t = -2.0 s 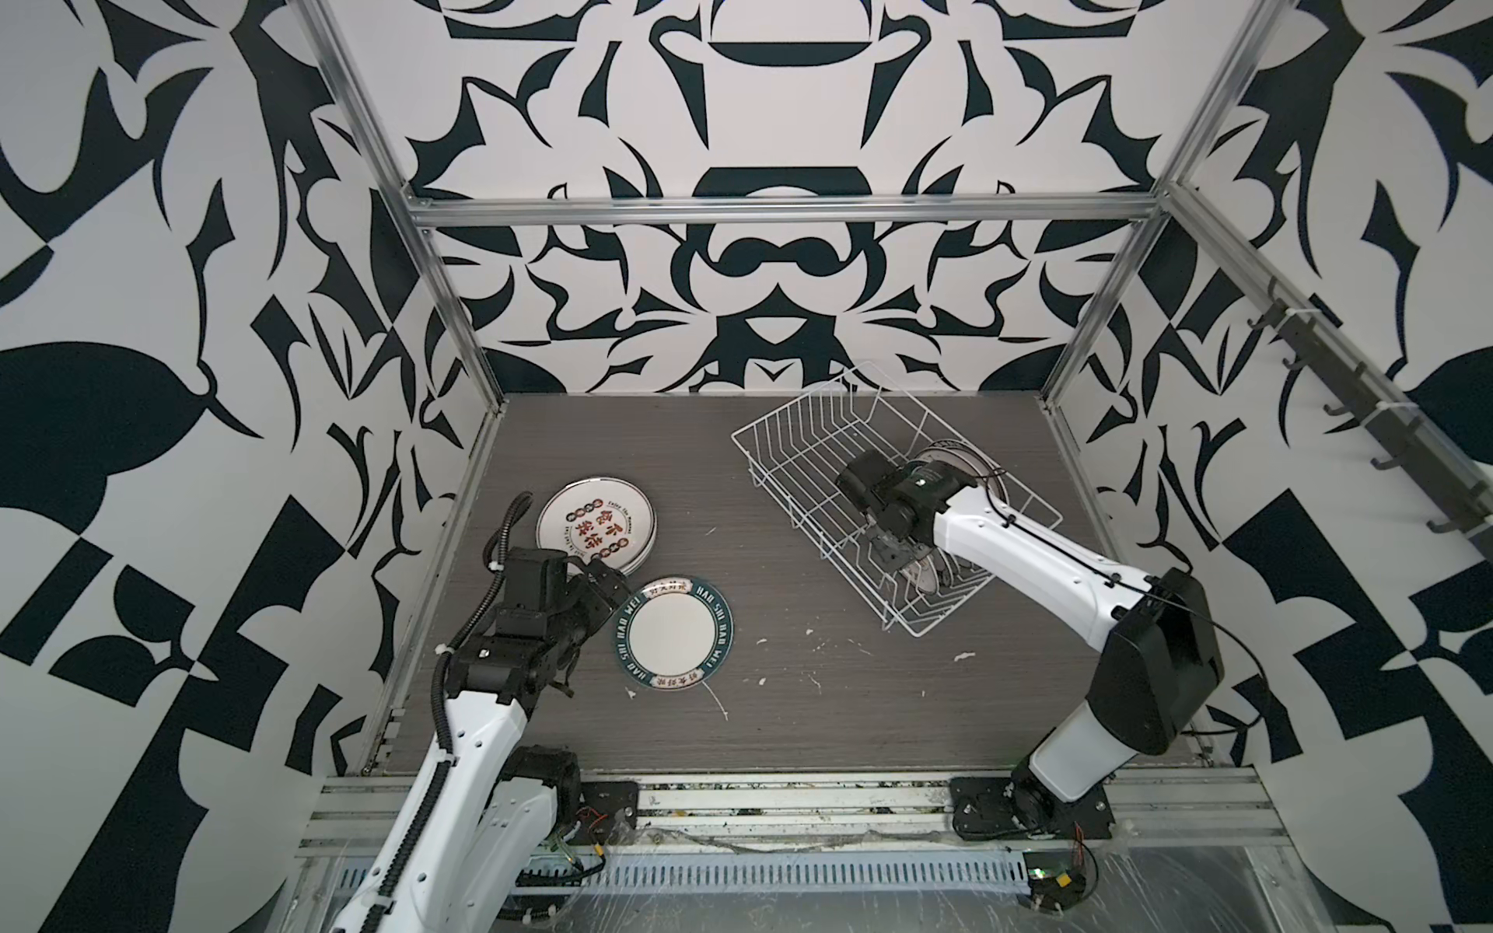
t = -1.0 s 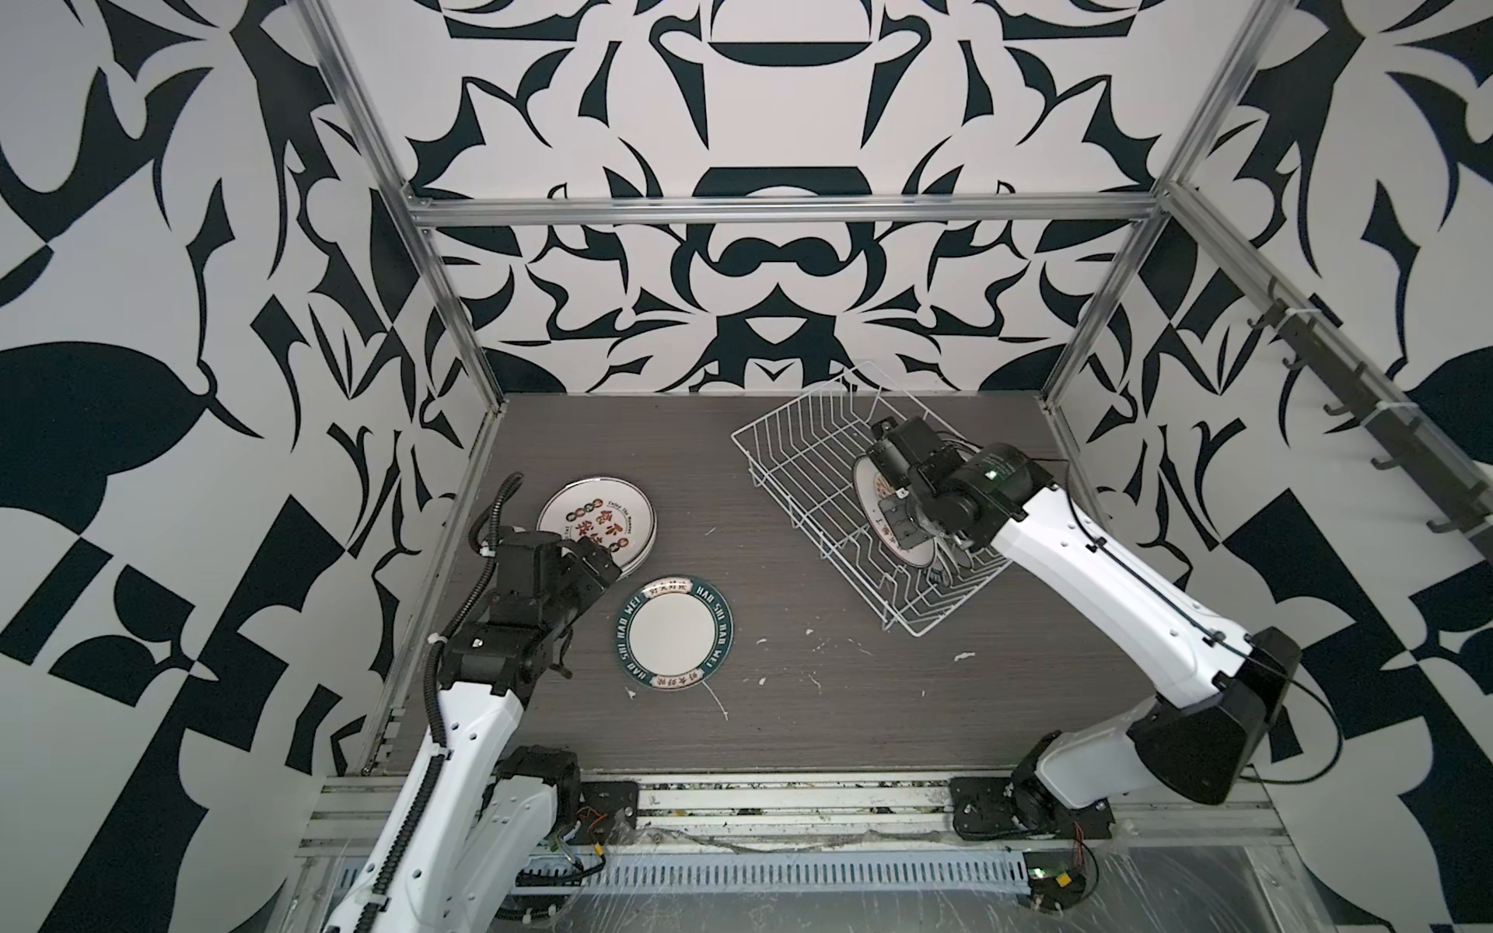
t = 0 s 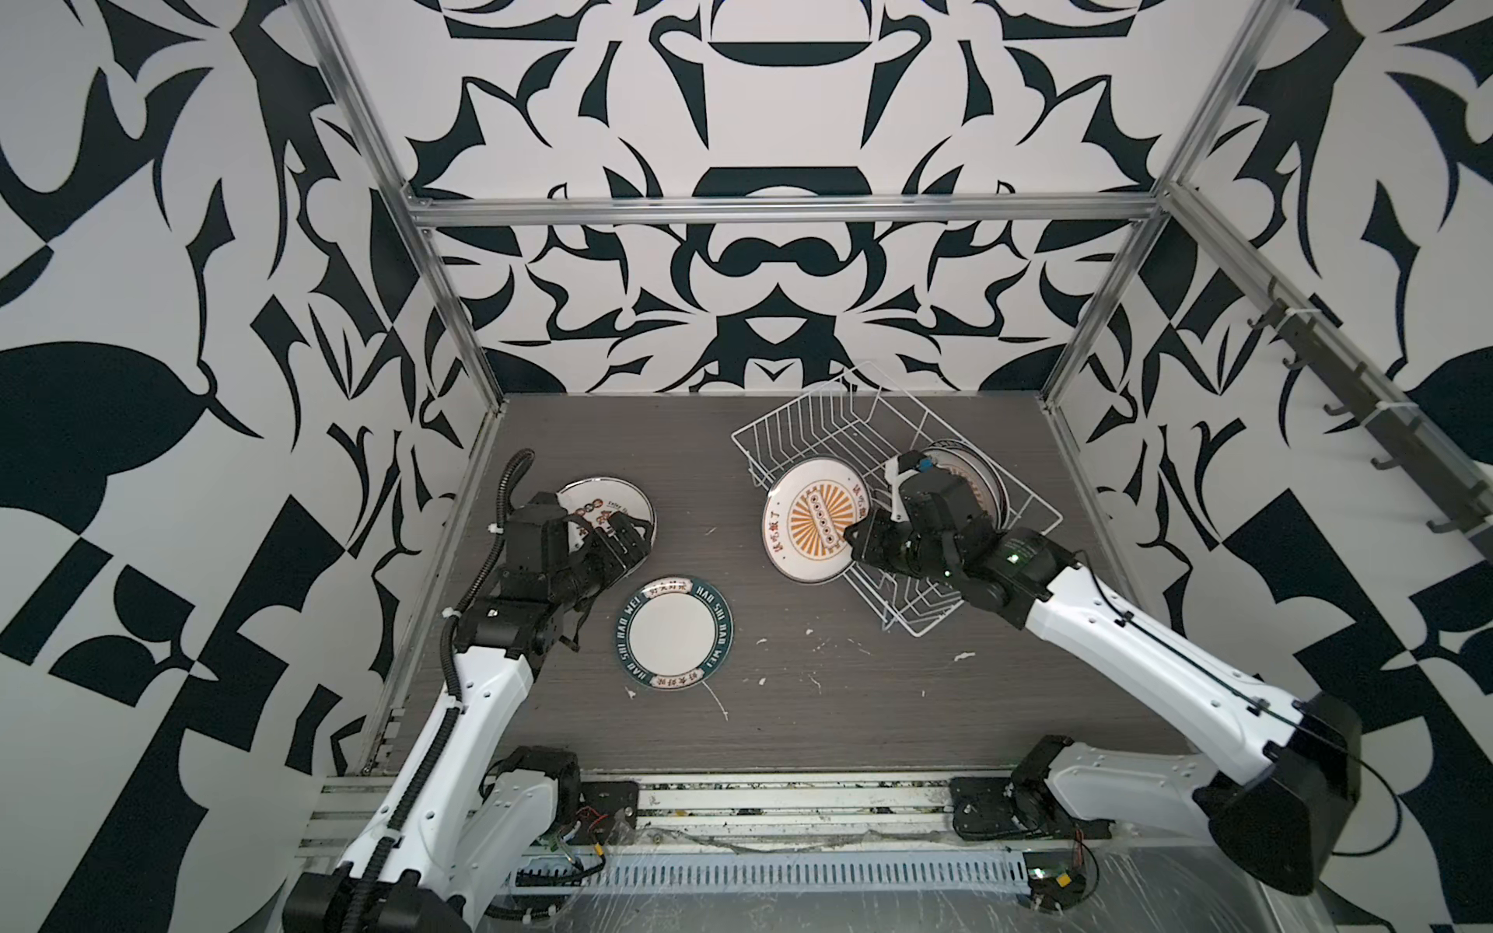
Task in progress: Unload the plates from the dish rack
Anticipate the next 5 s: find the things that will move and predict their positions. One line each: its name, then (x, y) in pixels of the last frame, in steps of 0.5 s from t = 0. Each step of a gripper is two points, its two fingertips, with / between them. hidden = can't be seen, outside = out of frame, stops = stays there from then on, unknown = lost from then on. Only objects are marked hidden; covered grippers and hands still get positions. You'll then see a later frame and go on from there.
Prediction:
orange sunburst plate: (817, 518) (750, 518) (706, 529) (692, 522) (691, 531) (689, 539) (684, 549) (674, 573) (666, 604) (662, 624) (664, 627)
robot's left gripper: (608, 564)/(649, 526) (643, 556)/(675, 522) (661, 547)/(674, 531) (659, 537)/(662, 533) (654, 541)/(657, 537) (656, 549)/(658, 546) (652, 559)/(655, 556) (640, 581)/(644, 578) (630, 613)/(633, 610) (628, 633)/(632, 629) (626, 638)/(632, 631)
robot's right gripper: (846, 532)/(849, 533) (777, 533)/(779, 535) (734, 547)/(735, 549) (722, 536)/(723, 538) (716, 545)/(721, 552) (710, 560)/(723, 572) (718, 560)/(739, 575) (760, 539)/(794, 544) (821, 525)/(873, 512) (851, 519)/(920, 498) (866, 512)/(936, 492)

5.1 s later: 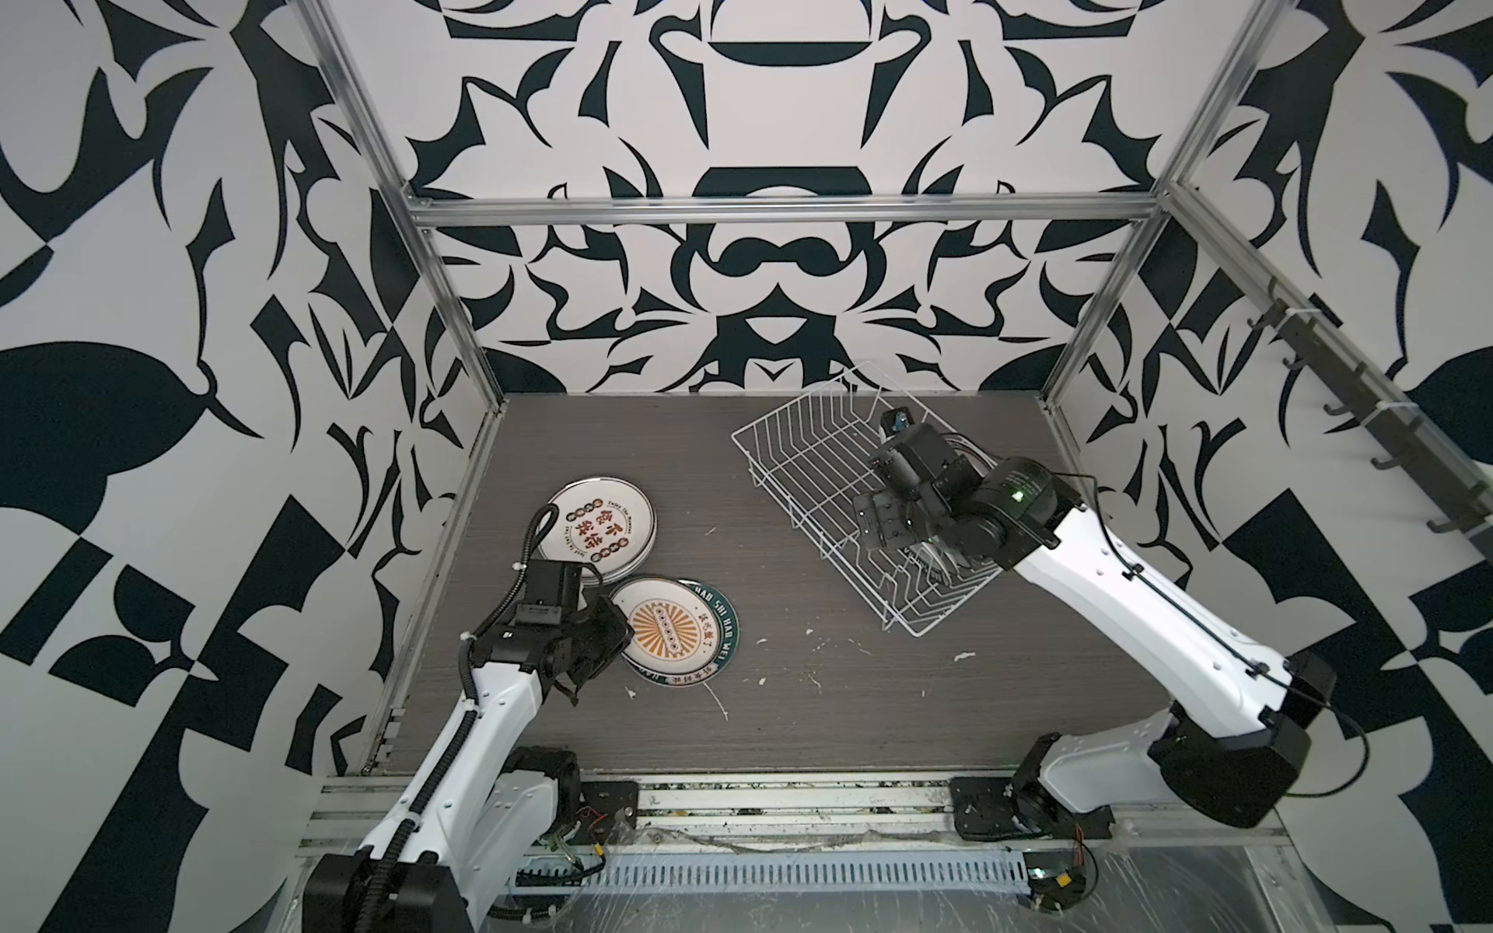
green-rimmed plate: (919, 548) (919, 548) (919, 548) (919, 548) (919, 548) (919, 548) (919, 548) (919, 548) (919, 547) (917, 537) (905, 518)
robot's left gripper: (626, 637)/(632, 631) (614, 652)/(635, 631) (605, 662)/(640, 625) (598, 622)/(641, 578) (593, 599)/(637, 556) (588, 603)/(632, 559) (580, 599)/(622, 556) (574, 600)/(618, 556) stops
robot's right gripper: (866, 513)/(936, 493) (866, 514)/(936, 493) (865, 518)/(935, 497) (861, 528)/(926, 504) (862, 547)/(922, 519) (872, 546)/(915, 525) (881, 544)/(913, 528) (897, 541)/(919, 530) (919, 531)/(924, 529) (931, 524)/(935, 522) (939, 505)/(943, 504)

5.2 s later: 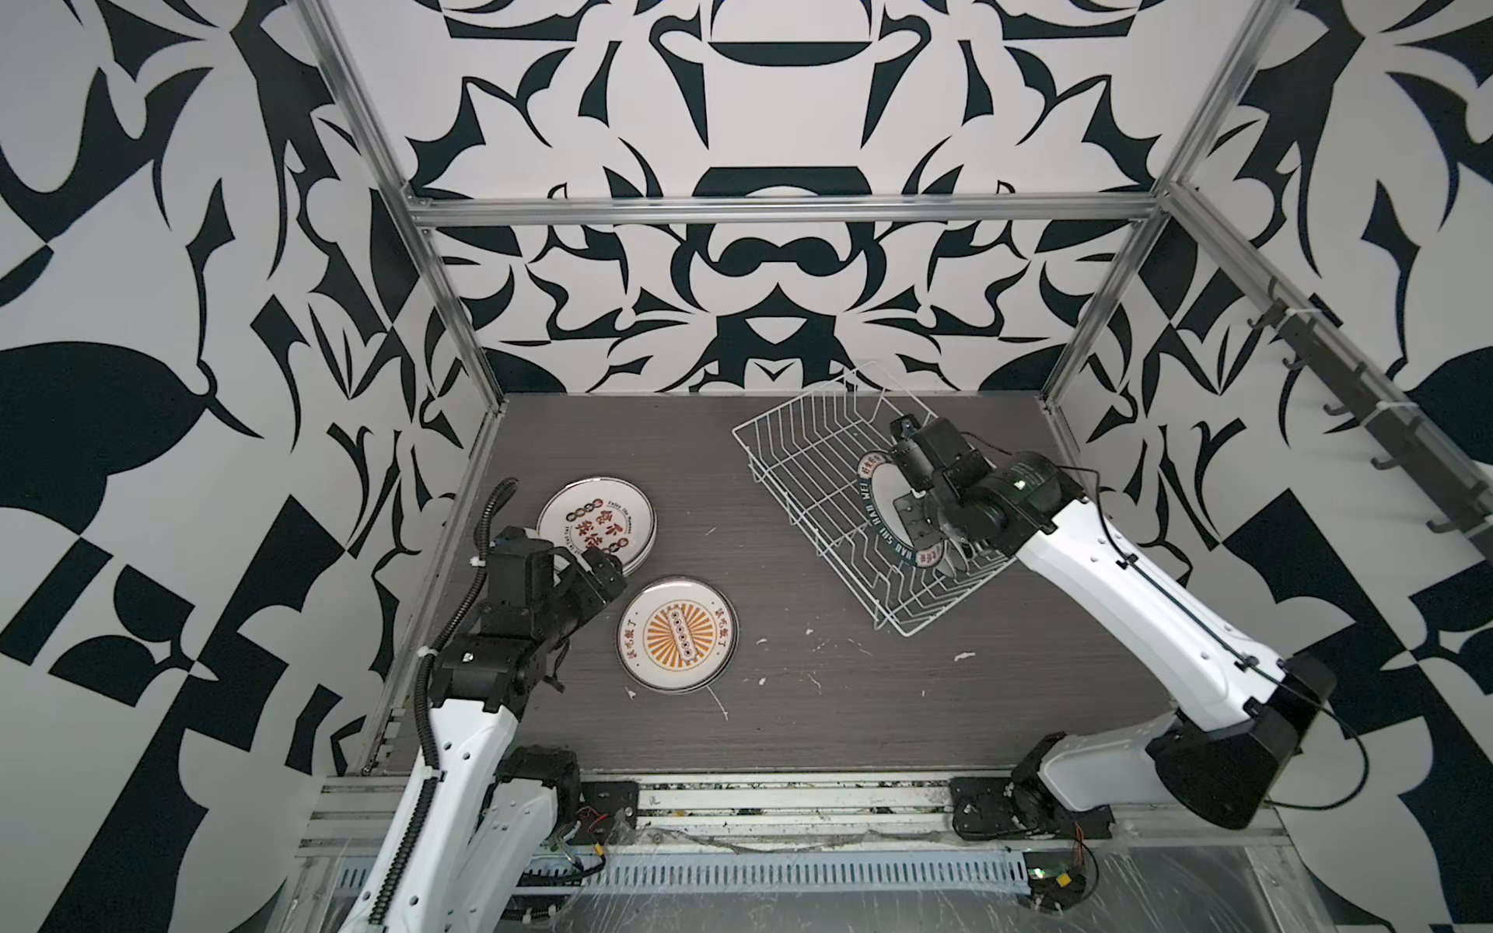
green-rimmed plate: (900, 511) (854, 494) (776, 533) (722, 537) (695, 546) (684, 573) (672, 600) (665, 619) (665, 627) (669, 630) (676, 632)
robot's left gripper: (569, 603)/(617, 562) (593, 591)/(638, 552) (633, 562)/(667, 528) (652, 560)/(676, 534) (664, 557)/(669, 551) (660, 566)/(663, 563) (641, 602)/(645, 598) (632, 629)/(635, 625) (624, 642)/(638, 629) (616, 655)/(639, 633) (612, 663)/(640, 636)
robot's right gripper: (929, 505)/(933, 503) (891, 501)/(895, 501) (810, 549)/(813, 550) (753, 556)/(754, 557) (731, 555)/(732, 557) (723, 564)/(739, 578) (775, 554)/(819, 561) (785, 560)/(843, 564) stops

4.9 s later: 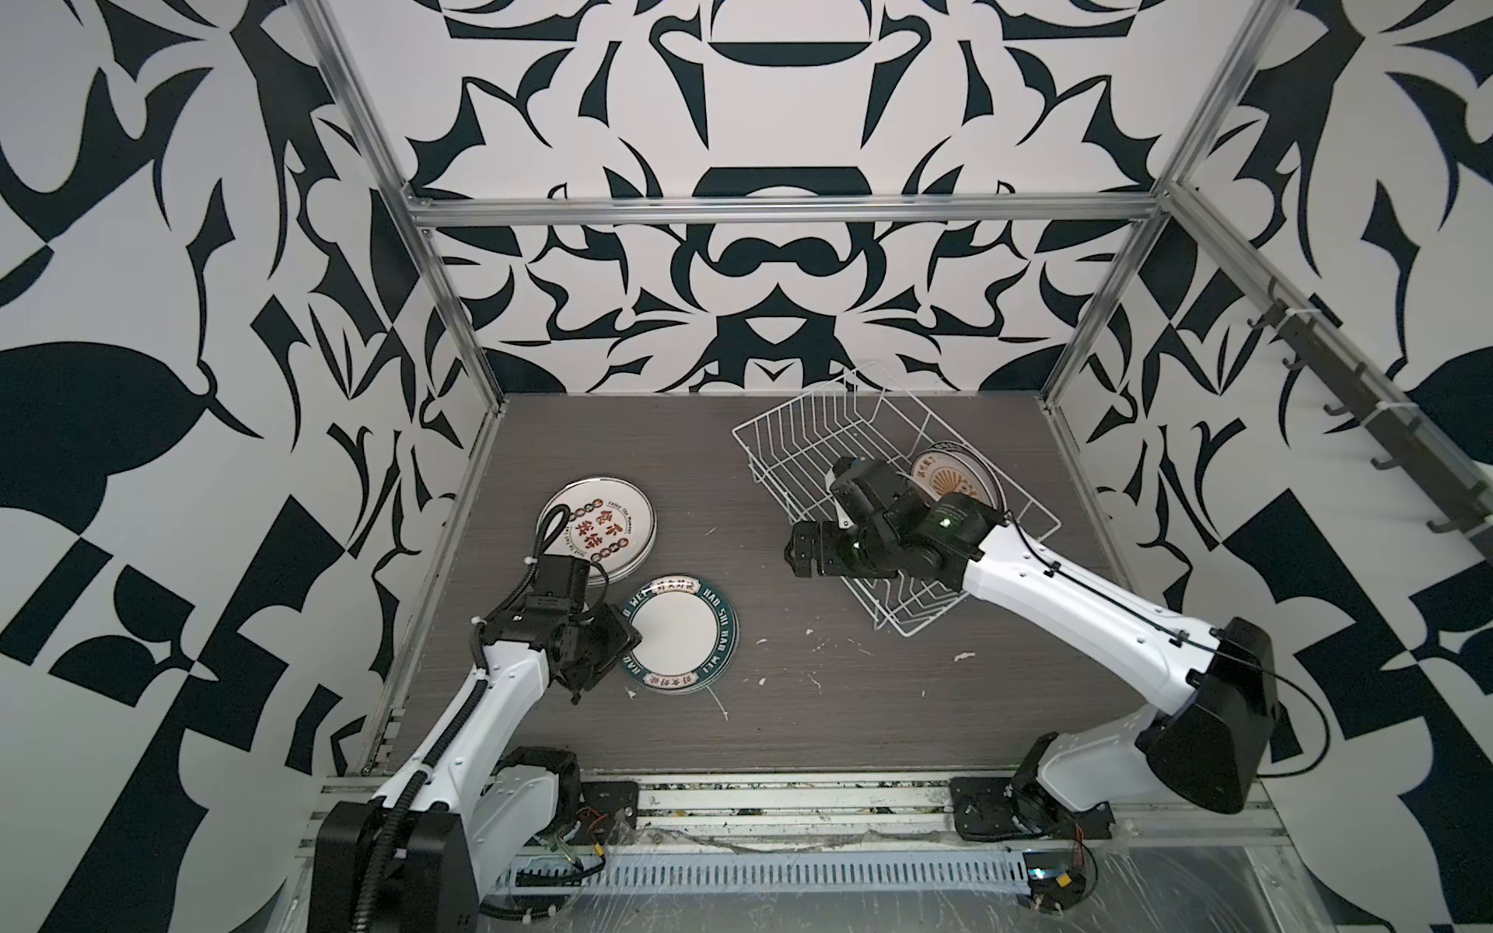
white plate with thin dark rings: hidden hidden (931, 541) (931, 541) (931, 541) (931, 541) (931, 541) (929, 540) (923, 534) (919, 523) (907, 515)
robot's left gripper: (613, 662)/(640, 636) (604, 663)/(650, 619) (604, 635)/(650, 593) (606, 629)/(651, 586) (607, 629)/(651, 586) (605, 625)/(650, 583) (600, 622)/(645, 579) (598, 617)/(641, 573) (599, 610)/(641, 565) stops
robot's right gripper: (786, 555)/(845, 557) (799, 562)/(860, 558) (868, 538)/(933, 520) (887, 540)/(945, 518) (893, 539)/(934, 523) (901, 534)/(928, 524) (916, 534)/(929, 528) (933, 532)/(937, 530) (931, 529)/(935, 527) stops

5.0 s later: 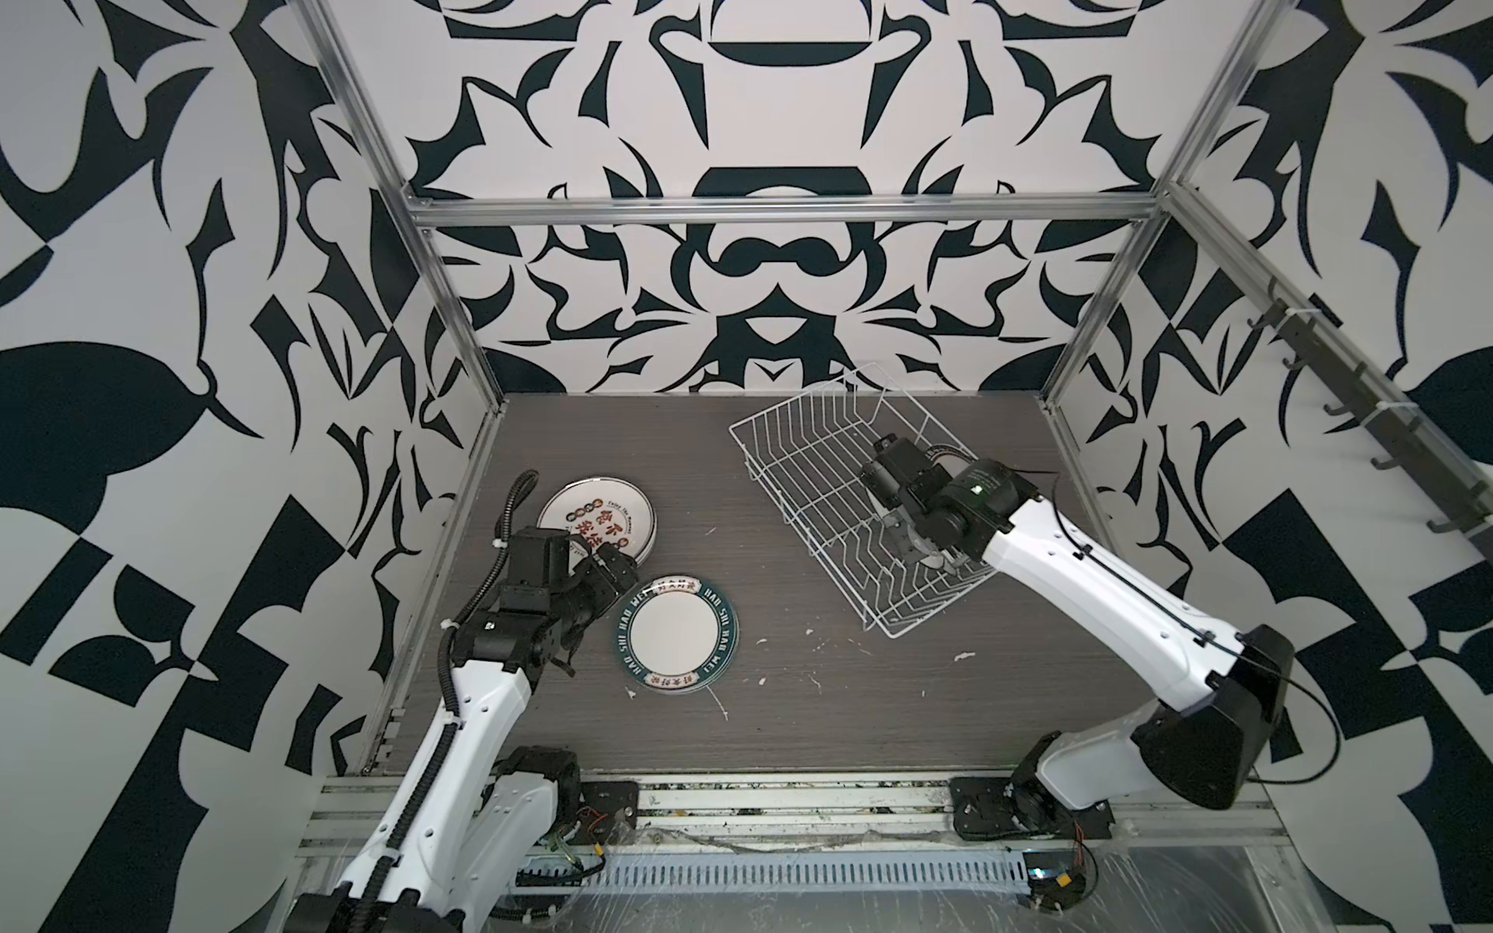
white plate with thin dark rings: (907, 515) (894, 507) (823, 527) (753, 545) (701, 555) (690, 574) (680, 593) (664, 617) stops
robot's left gripper: (589, 605)/(633, 562) (596, 599)/(640, 558) (628, 580)/(666, 544) (652, 582)/(680, 552) (667, 572)/(678, 559) (669, 572)/(673, 568) (651, 606)/(654, 603) (636, 629)/(639, 626) (635, 634)/(639, 631) (636, 634)/(641, 628) (624, 659)/(645, 637)
robot's right gripper: (927, 519)/(931, 517) (926, 518)/(931, 517) (851, 546)/(854, 547) (780, 567)/(783, 569) (731, 570)/(733, 572) (722, 571)/(731, 580) (782, 556)/(820, 562) (813, 557)/(865, 554) stops

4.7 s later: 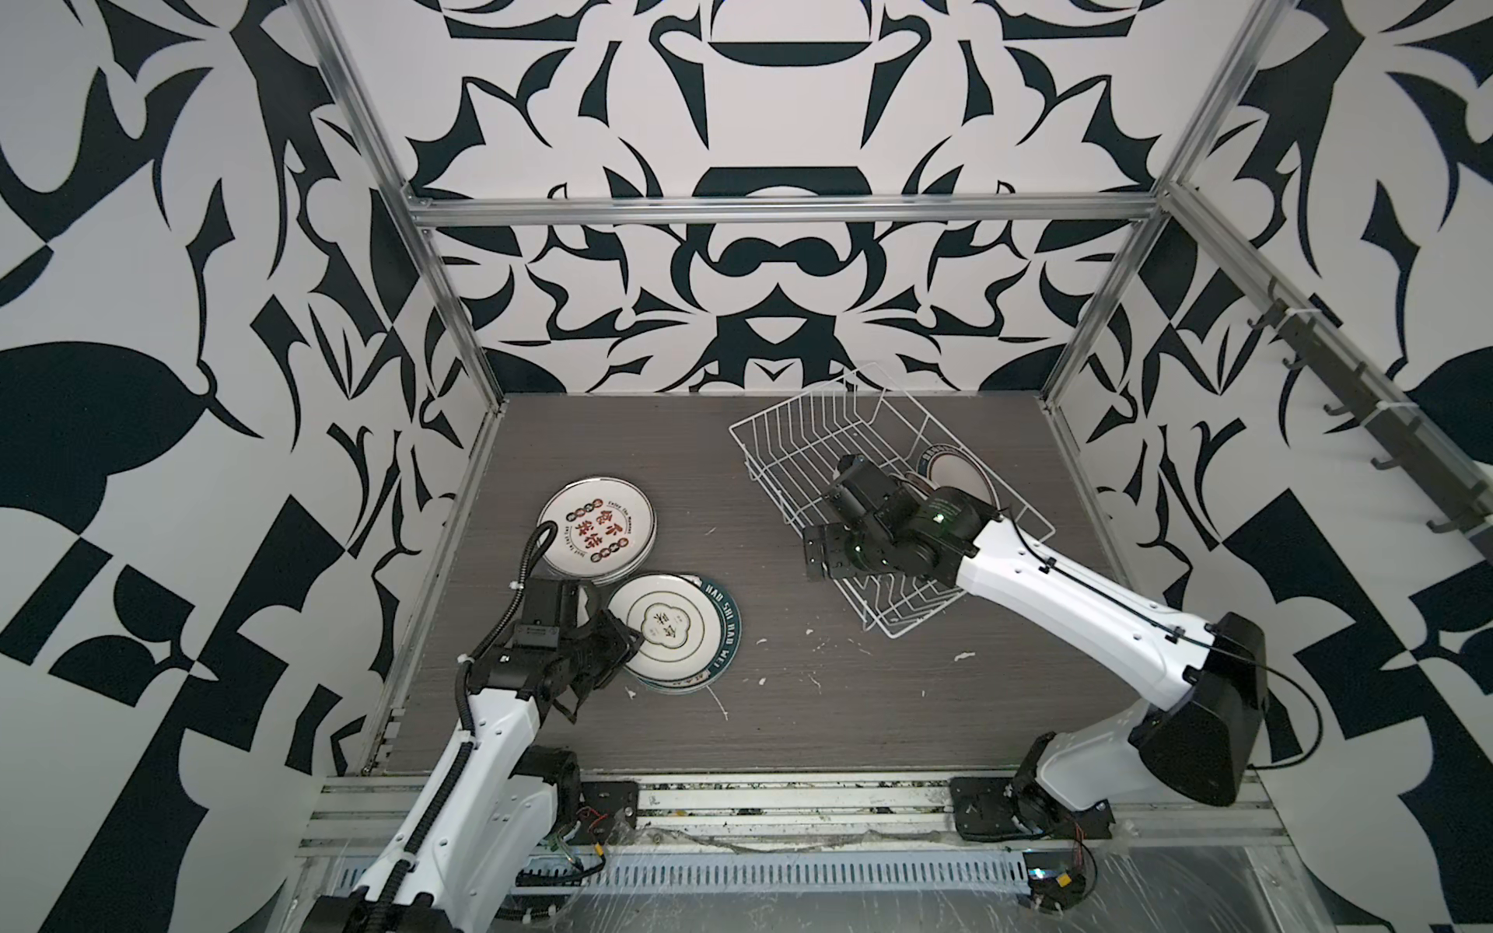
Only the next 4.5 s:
robot's left gripper: (630, 652)/(643, 638) (620, 667)/(643, 641) (616, 668)/(645, 637) (609, 656)/(644, 621) (612, 650)/(652, 614) (621, 641)/(664, 608) (607, 637)/(657, 602) (592, 606)/(647, 569) stops
robot's right gripper: (807, 555)/(871, 547) (807, 555)/(870, 547) (806, 556)/(869, 547) (808, 555)/(871, 546) (811, 556)/(874, 546) (813, 555)/(876, 547) (835, 553)/(899, 539) (881, 534)/(939, 512) (886, 528)/(925, 509) (901, 523)/(922, 511)

